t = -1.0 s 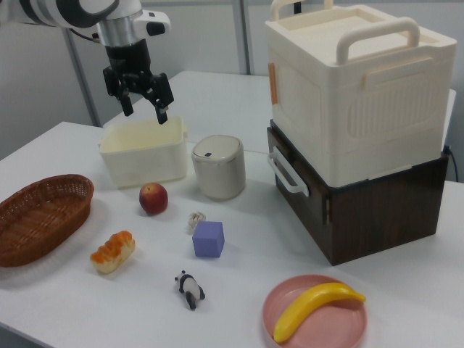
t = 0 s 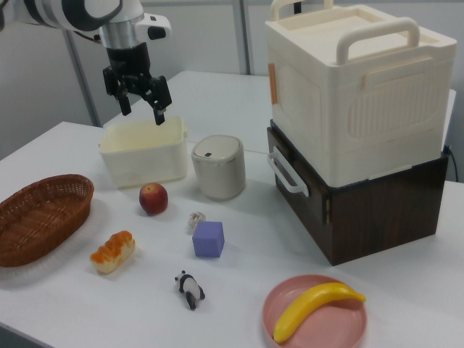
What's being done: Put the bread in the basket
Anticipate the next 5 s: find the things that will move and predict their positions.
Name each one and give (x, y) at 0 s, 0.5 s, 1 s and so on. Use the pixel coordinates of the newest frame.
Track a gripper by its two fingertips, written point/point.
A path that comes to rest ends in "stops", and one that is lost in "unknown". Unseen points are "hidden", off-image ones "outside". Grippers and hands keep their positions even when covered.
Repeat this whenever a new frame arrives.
gripper: (161, 124)/(131, 116) (161, 125)/(131, 117) (161, 125)/(130, 117) (157, 129)/(126, 121) (152, 130)/(121, 122) (159, 136)/(128, 128) (143, 165)/(112, 158) (126, 200)/(95, 194) (126, 223)/(95, 216) (126, 234)/(98, 227) (128, 245)/(100, 237)

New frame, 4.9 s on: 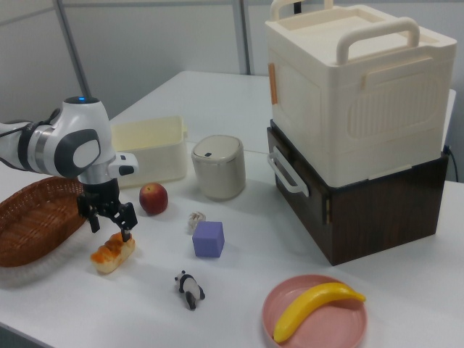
bread roll: (113, 252) (112, 251) (112, 249) (113, 248) (112, 239) (109, 225) (106, 211) (88, 203) (55, 200) (29, 200) (39, 207)
gripper: (128, 241)/(99, 233) (128, 254)/(101, 246) (122, 253)/(112, 250) (121, 251)/(114, 249) (120, 250)/(116, 249) (121, 244)/(118, 243) (125, 221)/(122, 220) (86, 194)/(82, 193) (40, 193)/(36, 192) (47, 199)/(26, 197) (64, 178)/(36, 174)

